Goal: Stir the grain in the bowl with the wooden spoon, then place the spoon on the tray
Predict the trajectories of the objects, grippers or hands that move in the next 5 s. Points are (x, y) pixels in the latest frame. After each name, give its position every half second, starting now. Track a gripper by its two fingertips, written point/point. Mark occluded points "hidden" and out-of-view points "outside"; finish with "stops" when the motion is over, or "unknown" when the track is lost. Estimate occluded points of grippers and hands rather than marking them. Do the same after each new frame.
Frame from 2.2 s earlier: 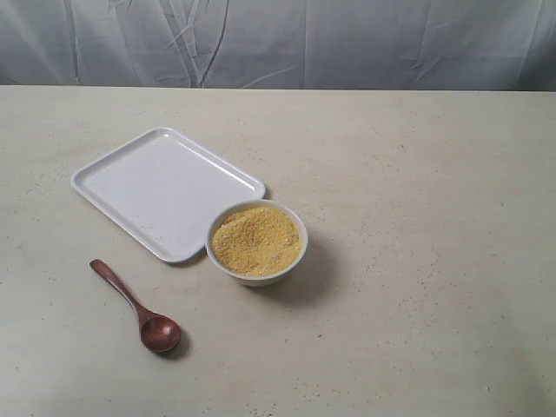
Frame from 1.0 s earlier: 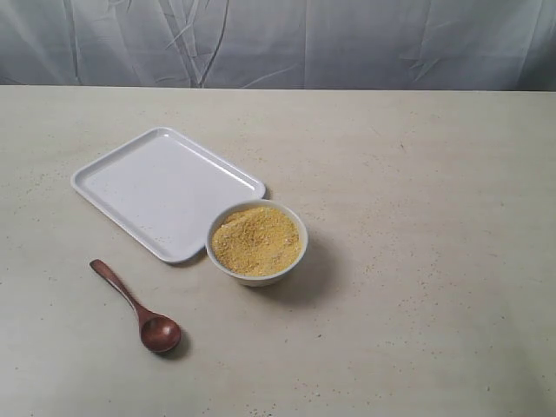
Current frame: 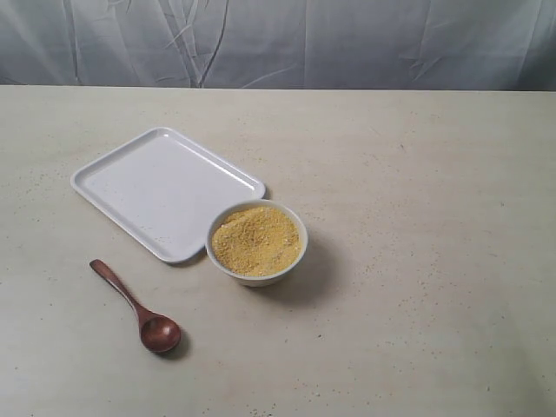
wooden spoon: (140, 311) (140, 311) (140, 311) (140, 311) (150, 296) (183, 209) (240, 202) (247, 219) (240, 235) stops
robot's left gripper: outside outside (90, 257)/(90, 257) (123, 262)/(107, 286) (121, 273)/(112, 284) (137, 209)/(131, 223) (187, 184)/(185, 197) (200, 222)/(198, 234) (202, 222)/(200, 234) (201, 204)/(198, 236) (127, 124)/(135, 130)

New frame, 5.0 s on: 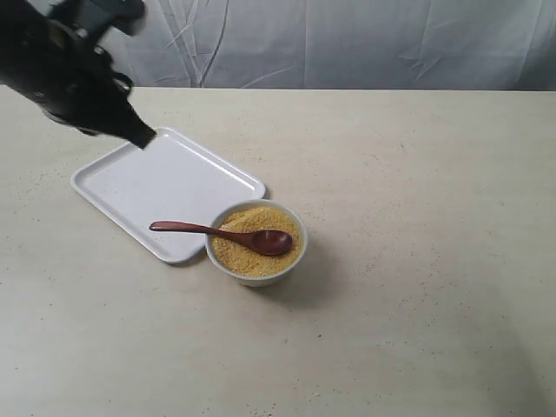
robot's left gripper: (127, 124)/(135, 130) (92, 131)/(93, 130) (102, 231)/(104, 228) (97, 303)/(131, 263) (168, 292)/(211, 272) (163, 225)/(205, 210) (151, 246)/(165, 206) (151, 270)/(166, 225) (169, 245)/(184, 205) (169, 234)/(181, 202) (180, 204)/(182, 196)

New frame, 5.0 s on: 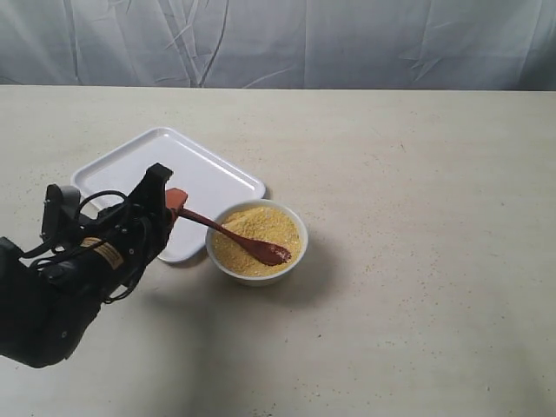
wooden spoon: (237, 238) (227, 209) (211, 183) (209, 214) (221, 209) (232, 204) (233, 204) (229, 203) (226, 194) (228, 200) (236, 195)
robot's left gripper: (180, 204)/(182, 196) (189, 168)/(190, 164) (173, 97)/(177, 96) (197, 142)/(202, 142) (223, 150)/(227, 150) (212, 111)/(216, 111) (243, 135)/(248, 135) (225, 142)/(230, 142) (211, 114)/(216, 114) (220, 146)/(225, 145) (221, 109)/(226, 109)

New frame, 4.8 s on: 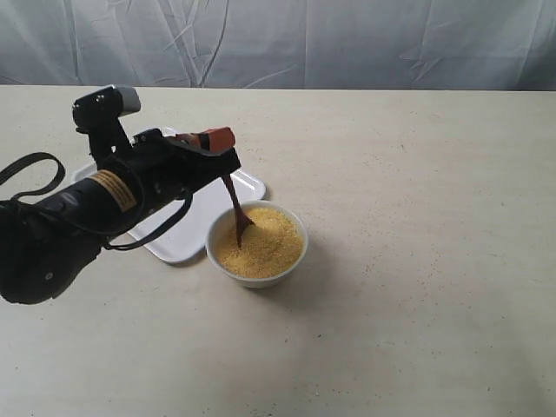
wooden spoon: (235, 204) (238, 182) (174, 154) (188, 179) (187, 196) stops
robot's left gripper: (226, 138)/(231, 137) (228, 94)/(233, 95) (130, 74)/(134, 71) (145, 120)/(147, 116) (132, 175)/(157, 146) (107, 166)/(143, 150) (117, 71)/(117, 71) outside outside outside outside

